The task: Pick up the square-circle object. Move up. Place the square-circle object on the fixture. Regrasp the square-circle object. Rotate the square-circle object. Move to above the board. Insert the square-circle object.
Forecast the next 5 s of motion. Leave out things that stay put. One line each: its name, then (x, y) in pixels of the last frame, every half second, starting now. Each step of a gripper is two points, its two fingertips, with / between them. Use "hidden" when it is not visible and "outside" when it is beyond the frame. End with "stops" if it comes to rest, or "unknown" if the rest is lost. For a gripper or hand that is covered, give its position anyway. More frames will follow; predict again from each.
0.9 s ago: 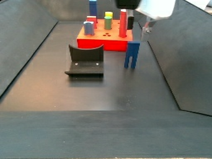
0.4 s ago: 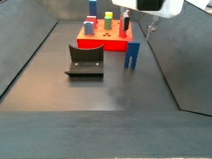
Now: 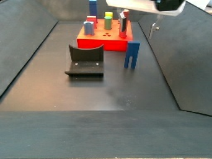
blue two-legged square-circle piece: (132, 54) (132, 54) (132, 54) (132, 54) (133, 51) (134, 40) (135, 21) (135, 9) (135, 2) hidden hidden
gripper: (124, 31)/(148, 38) (123, 33)/(149, 36) (123, 34)/(149, 35) (122, 45)/(147, 45) (128, 53)/(138, 53) (128, 39)/(139, 39) (129, 19)/(141, 19) outside outside outside outside

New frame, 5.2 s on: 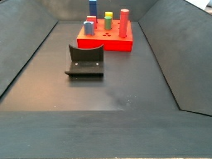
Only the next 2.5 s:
gripper: outside outside outside outside (115, 4)/(123, 3) (119, 9)/(127, 9)

